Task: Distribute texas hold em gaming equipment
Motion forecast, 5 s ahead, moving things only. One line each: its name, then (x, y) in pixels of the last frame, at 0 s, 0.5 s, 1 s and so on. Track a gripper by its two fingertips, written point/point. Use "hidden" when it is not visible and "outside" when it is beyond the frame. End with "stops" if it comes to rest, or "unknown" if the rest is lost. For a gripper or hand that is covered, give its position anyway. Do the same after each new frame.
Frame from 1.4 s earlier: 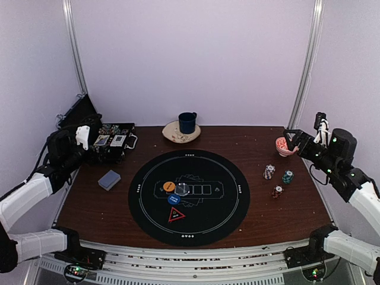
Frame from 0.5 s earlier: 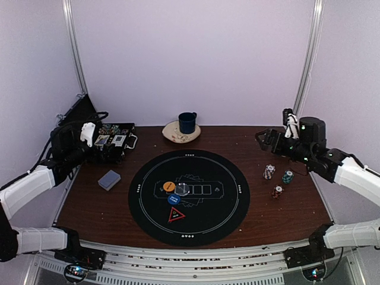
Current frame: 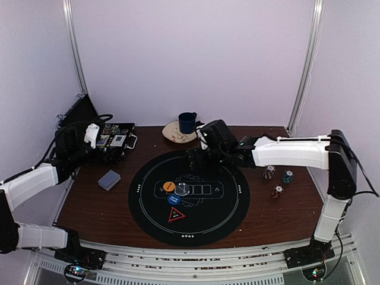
right gripper: (192, 170)/(188, 153) (187, 181)/(182, 165) (182, 191)/(175, 178) (180, 196)/(172, 184) (180, 198)/(171, 186) (181, 198)/(173, 186) (182, 197)/(176, 186) (186, 184)/(181, 173) (181, 164)/(179, 153) (183, 162)/(181, 151) (185, 160)/(183, 150)

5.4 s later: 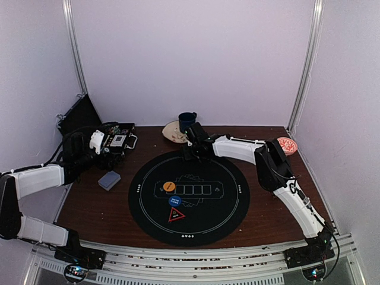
right gripper: (185, 160)/(183, 150) (184, 160)/(182, 148) (183, 155)/(180, 140) (177, 174)/(171, 159) (173, 191)/(166, 176) (170, 204)/(162, 191) (170, 208)/(161, 194) (171, 211)/(162, 198) (172, 210)/(164, 198) (174, 210)/(166, 198) (178, 210)/(170, 199)

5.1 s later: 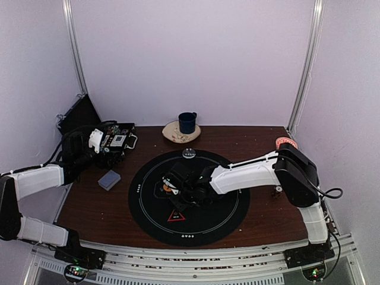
right gripper: (179, 210)/(171, 199) (196, 204)/(189, 192) (215, 201)/(210, 189) (234, 198)/(230, 185) (239, 197)/(235, 183) (236, 197)/(232, 183) (220, 200)/(215, 184) (172, 200)/(163, 187) (164, 200)/(158, 186) stops

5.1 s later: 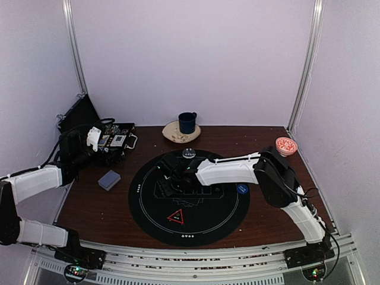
right gripper: (164, 197)/(159, 183) (162, 200)/(156, 186) (162, 201)/(156, 187) (161, 201)/(156, 188) (161, 201)/(156, 189) (154, 200)/(149, 189) (145, 200)/(139, 189) (140, 200)/(134, 190) (137, 201)/(131, 190) (141, 209)/(133, 197) (162, 217)/(152, 205)

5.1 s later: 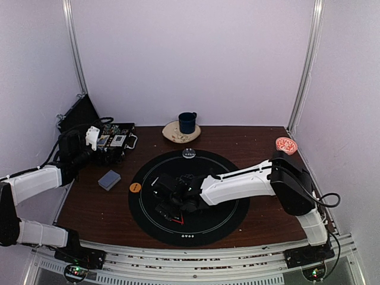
red-edged triangular all-in marker: (177, 217) (181, 219) (185, 223) stops
left gripper: (117, 157)/(113, 151) (117, 157)/(113, 151) (117, 157)/(113, 151) (118, 158)/(114, 152) (119, 159)/(115, 153) (120, 160)/(116, 154) (121, 161)/(117, 154) stops
right gripper: (168, 220)/(157, 208) (178, 222)/(166, 211) (189, 214)/(176, 203) (206, 198)/(197, 184) (224, 182)/(219, 167) (243, 172)/(238, 159) (255, 167)/(252, 155) (258, 167)/(256, 156) (259, 171)/(258, 161) (261, 174)/(259, 164) (262, 175)/(261, 166)

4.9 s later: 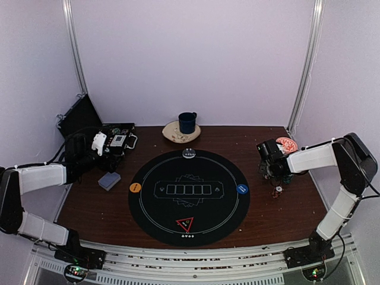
right gripper: (262, 175)/(261, 166) (263, 175)/(261, 166) (263, 175)/(261, 166) (263, 175)/(261, 166) (262, 175)/(260, 166) (258, 175)/(257, 166) (243, 179)/(241, 171) (237, 194)/(234, 186) (236, 209)/(233, 200) (236, 212)/(232, 202) (235, 214)/(231, 202)

